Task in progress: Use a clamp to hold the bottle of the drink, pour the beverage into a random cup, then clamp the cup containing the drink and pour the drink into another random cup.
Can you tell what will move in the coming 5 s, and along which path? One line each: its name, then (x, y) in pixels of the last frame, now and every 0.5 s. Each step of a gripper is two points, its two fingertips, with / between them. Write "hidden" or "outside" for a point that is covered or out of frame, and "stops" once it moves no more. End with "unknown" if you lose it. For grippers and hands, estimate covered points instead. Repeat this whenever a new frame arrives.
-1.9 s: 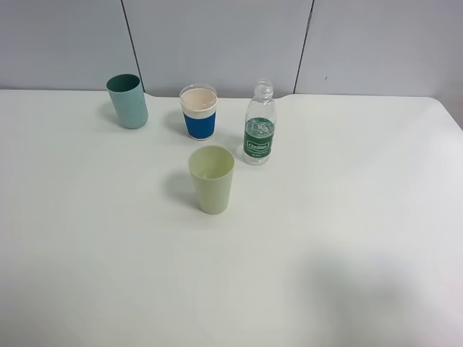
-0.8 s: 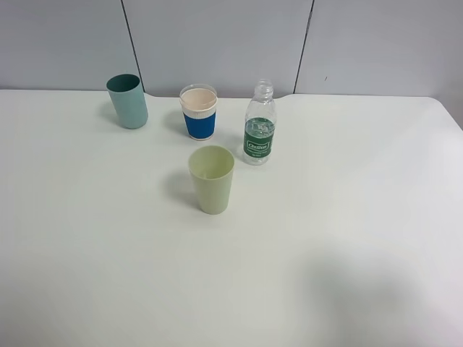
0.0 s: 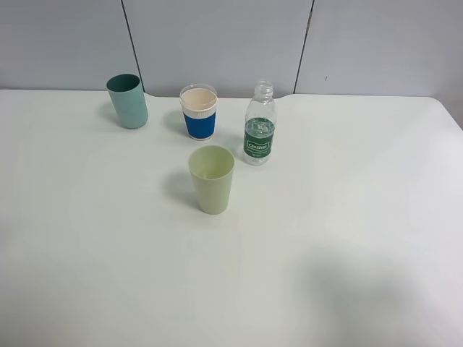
black two-finger gripper: outside (71, 233)/(62, 225) (117, 245)/(86, 210) (148, 236)/(107, 195) (169, 213)/(127, 180) (185, 208)/(140, 175) (199, 220)/(158, 185) (222, 207)/(182, 173) (239, 197)/(199, 164) (248, 193)/(207, 161) (245, 196)/(209, 168)

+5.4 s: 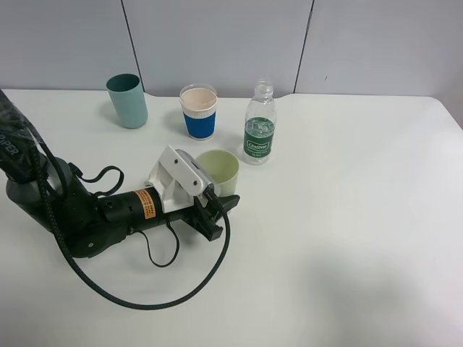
light green plastic cup: (216, 184) (214, 171) (172, 121) (140, 100) (72, 93) (53, 64) (65, 63) (77, 61) (82, 58) (82, 55) (82, 52)
black two-finger gripper: (239, 197)/(211, 174) (236, 185)/(207, 163) (193, 135)/(160, 124) (161, 115)/(127, 109) (93, 92)/(58, 93) (72, 64)/(38, 60) (82, 68)/(52, 55) (92, 73)/(67, 49) (95, 73)/(71, 45) (94, 71)/(69, 40) (92, 72)/(66, 33)

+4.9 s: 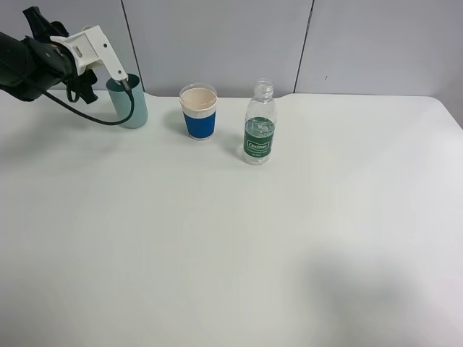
light green plastic cup: (82, 52) (81, 50) (80, 48) (80, 47) (80, 45) (83, 41) (88, 36) (92, 31) (69, 23) (48, 16) (89, 48)
black two-finger gripper: (93, 72)/(67, 34) (91, 72)/(65, 29) (88, 72)/(63, 25) (85, 72)/(62, 22) (83, 71)/(63, 19) (82, 66)/(71, 16) (81, 57)/(84, 14) (81, 49)/(94, 12) (76, 38)/(63, 12) (73, 28)/(34, 14) (124, 66)/(79, 58)

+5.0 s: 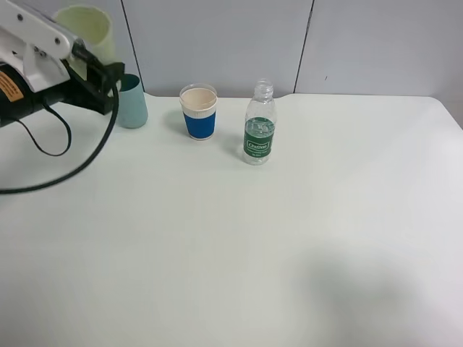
light green plastic cup: (89, 48) (129, 95) (145, 131) (153, 154) (157, 168) stops
black two-finger gripper: (124, 66)/(79, 58) (162, 117)/(120, 92) (173, 148)/(140, 127) (178, 168)/(149, 149) (180, 182)/(153, 161) (182, 187)/(145, 153) (178, 188)/(135, 148) (149, 175)/(105, 142) (94, 107)/(28, 81) outside outside

